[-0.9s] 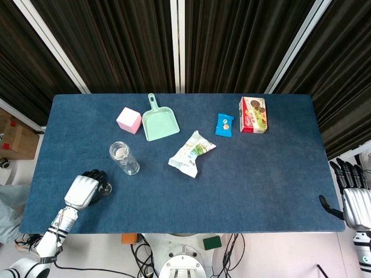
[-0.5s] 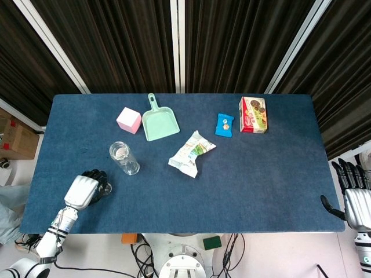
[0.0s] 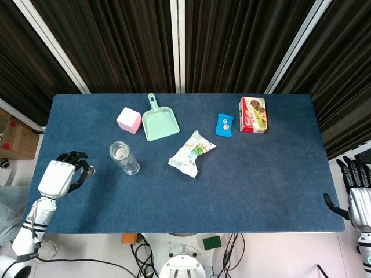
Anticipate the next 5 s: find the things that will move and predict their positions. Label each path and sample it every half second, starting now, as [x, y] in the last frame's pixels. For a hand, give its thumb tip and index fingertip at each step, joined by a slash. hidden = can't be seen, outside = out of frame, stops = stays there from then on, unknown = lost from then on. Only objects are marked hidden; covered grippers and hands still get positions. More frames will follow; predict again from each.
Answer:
small metal tea strainer: [89, 171] [94, 153] [116, 149] [120, 149] stops
left robot hand: [85, 173]/[87, 167] [90, 155]/[92, 149] [111, 150]/[113, 145] [113, 149]/[115, 143] [113, 150]/[117, 142] [112, 152]/[118, 137] [124, 169]/[123, 146] [125, 171]/[120, 149] [125, 171]/[118, 151] [125, 172]/[119, 153] [126, 172]/[120, 155]

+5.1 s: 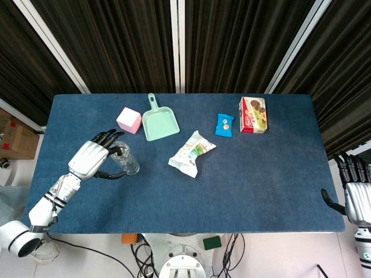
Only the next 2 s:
left robot hand: [126, 173]/[120, 155] [126, 173]/[118, 157] [126, 172]/[118, 157] [122, 172]/[114, 154] [104, 173]/[99, 148]

